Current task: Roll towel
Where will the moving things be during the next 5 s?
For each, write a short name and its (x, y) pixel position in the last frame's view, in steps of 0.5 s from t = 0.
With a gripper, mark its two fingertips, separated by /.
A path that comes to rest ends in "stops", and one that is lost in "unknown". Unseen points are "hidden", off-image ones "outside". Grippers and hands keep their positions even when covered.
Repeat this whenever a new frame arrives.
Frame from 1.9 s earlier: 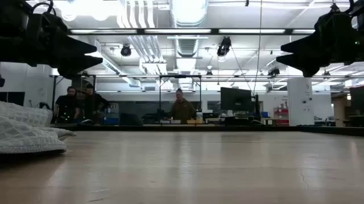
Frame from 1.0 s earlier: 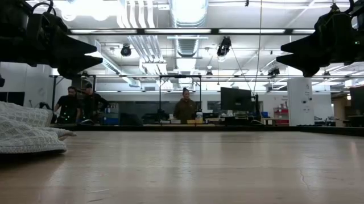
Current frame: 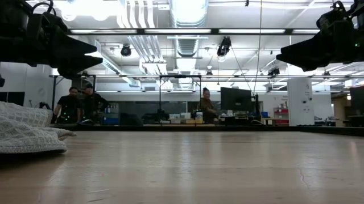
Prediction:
robot's left gripper: (102, 70)/(97, 61) (102, 70)/(97, 61) (102, 70)/(97, 61) (102, 71)/(97, 59) (102, 70)/(97, 59) (95, 57)/(84, 50) (94, 48)/(81, 39) (76, 42)/(48, 22) (76, 67)/(45, 49) (61, 86)/(21, 69) (59, 107)/(19, 92)
robot's right gripper: (281, 51)/(276, 57) (281, 48)/(276, 59) (281, 50)/(276, 58) (281, 51)/(276, 57) (281, 51)/(276, 56) (282, 60)/(277, 63) stops

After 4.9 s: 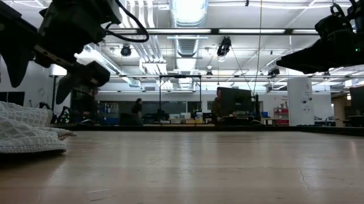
robot's left gripper: (59, 104)/(18, 88) (70, 115)/(36, 98) (70, 117)/(36, 101) (74, 116)/(51, 96) (57, 113)/(31, 87) (57, 111)/(18, 87) (88, 112)/(60, 94) (69, 130)/(42, 114) (66, 135)/(37, 118) (63, 137)/(33, 119) (62, 145)/(36, 128)

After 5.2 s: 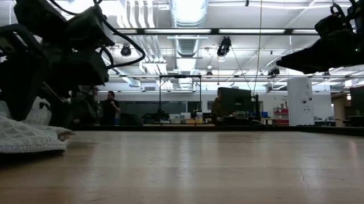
white waffle-weave towel: (25, 131) (25, 131) (29, 127) (41, 116) (47, 108) (61, 100) (88, 87) (92, 86) (99, 85) stops
robot's left gripper: (50, 143)/(20, 121) (45, 135)/(36, 128) (49, 123)/(49, 122) (70, 75)/(69, 74) (65, 78)/(64, 77) (84, 53)/(82, 52) outside outside outside outside outside

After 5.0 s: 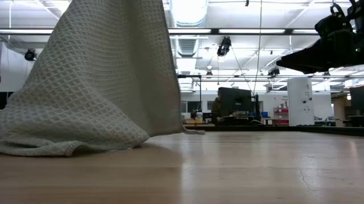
robot's right gripper: (282, 60)/(277, 64) (282, 60)/(277, 64) (282, 61)/(277, 63) (281, 54)/(277, 68) (278, 53)/(278, 72) (278, 53)/(278, 72) (278, 53)/(278, 73) (275, 49)/(271, 65) (265, 43)/(260, 55) (230, 44)/(227, 53) (203, 71)/(200, 80)

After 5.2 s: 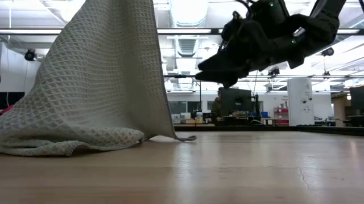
white waffle-weave towel: (96, 86) (100, 86) (105, 86) (110, 86) (115, 85) stops
robot's right gripper: (199, 68)/(195, 77) (196, 84)/(192, 91) (191, 97)/(188, 103) (188, 95)/(187, 102) (178, 81)/(180, 95) (186, 100)/(186, 109) (185, 98)/(185, 107) (190, 108)/(190, 115) (198, 121)/(198, 126) (198, 123)/(198, 125) (198, 124)/(198, 124)

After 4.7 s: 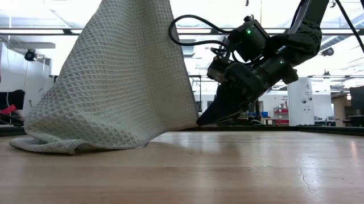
white waffle-weave towel: (117, 84) (117, 84) (114, 84) (126, 83) (171, 74) (174, 70) (178, 66) (176, 63) (171, 66) (166, 67) (176, 65)
robot's right gripper: (198, 124)/(198, 125) (197, 122)/(197, 122) (191, 97)/(191, 97) (204, 51)/(204, 51) (218, 7)/(218, 7) (228, 9)/(228, 9) (235, 5)/(235, 5) (241, 5)/(241, 5) outside outside outside

